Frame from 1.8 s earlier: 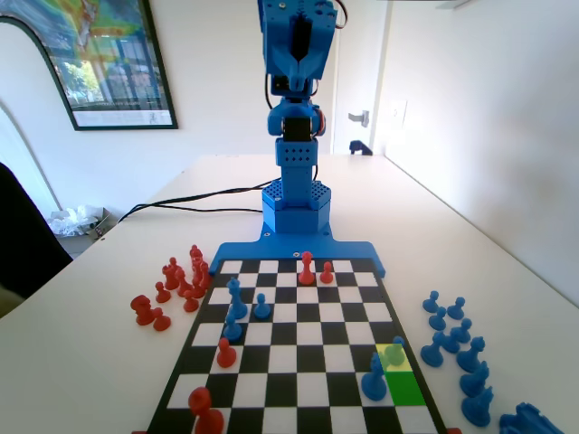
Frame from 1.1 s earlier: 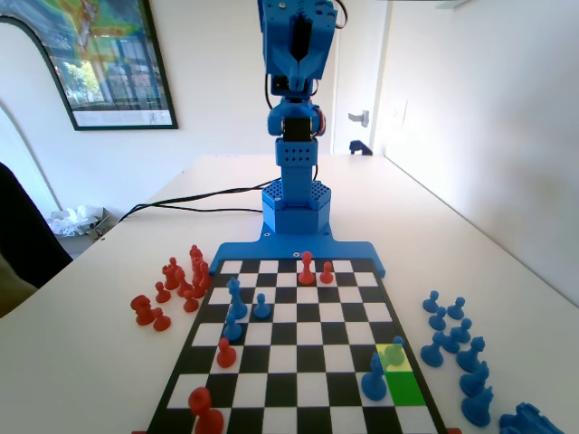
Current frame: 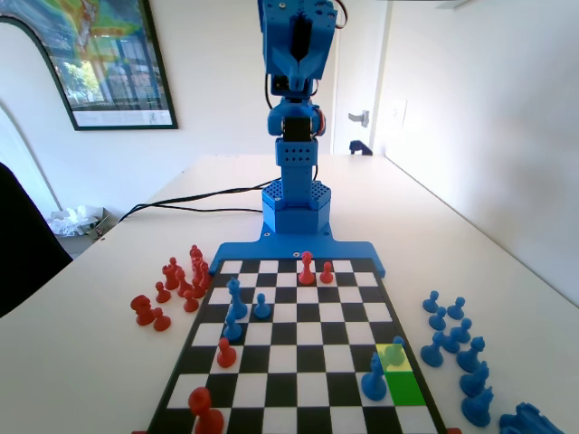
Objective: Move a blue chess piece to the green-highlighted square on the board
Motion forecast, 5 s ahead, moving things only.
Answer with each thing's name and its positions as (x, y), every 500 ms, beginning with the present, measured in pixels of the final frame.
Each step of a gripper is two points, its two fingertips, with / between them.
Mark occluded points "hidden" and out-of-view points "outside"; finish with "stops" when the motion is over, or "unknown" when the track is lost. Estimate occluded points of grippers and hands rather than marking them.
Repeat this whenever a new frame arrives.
gripper: (289, 112)/(289, 112) (290, 113)/(295, 113) (300, 80)/(300, 80) (321, 70)/(321, 70) (347, 164)/(347, 164) (385, 212)/(385, 212) (396, 287)/(396, 287) (402, 328)/(410, 332) (382, 340)/(393, 346) (389, 347)/(401, 353) (384, 350)/(396, 356)

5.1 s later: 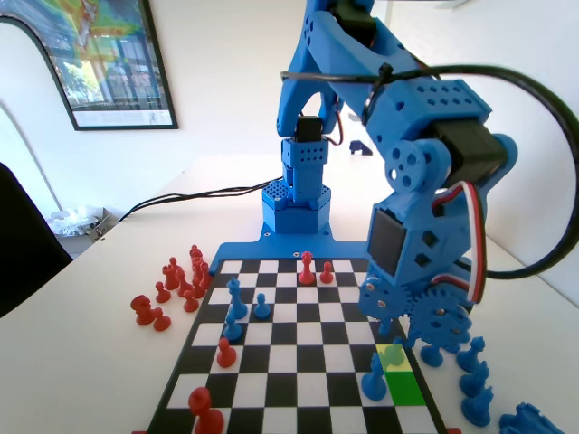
blue chess pawn: (395, 352) (395, 352) (395, 352) (395, 352) (396, 352) (399, 356) (410, 373) (408, 382) stops
gripper: (383, 350)/(395, 356) (384, 358)/(396, 365) (390, 367)/(403, 374) (387, 369)/(399, 375) (387, 366)/(394, 370) (394, 371)/(397, 373) (398, 384)/(401, 386) (398, 394)/(402, 396) (400, 398)/(417, 408) (397, 375)/(414, 385) (419, 319)/(419, 319)

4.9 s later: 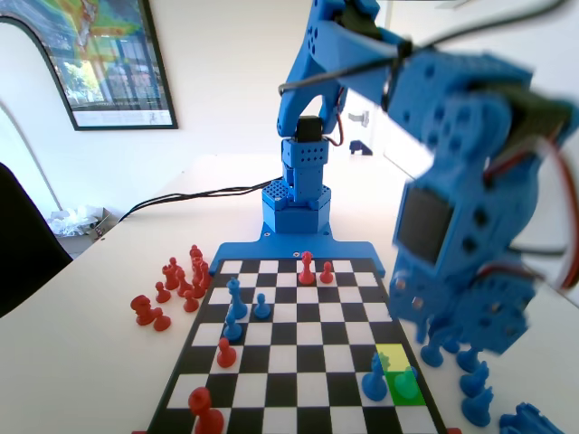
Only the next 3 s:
gripper: (415, 339)/(415, 339) (364, 189)/(364, 189) (305, 109)/(305, 109) (297, 138)/(297, 138) (294, 125)/(294, 125) (289, 112)/(294, 113) unknown

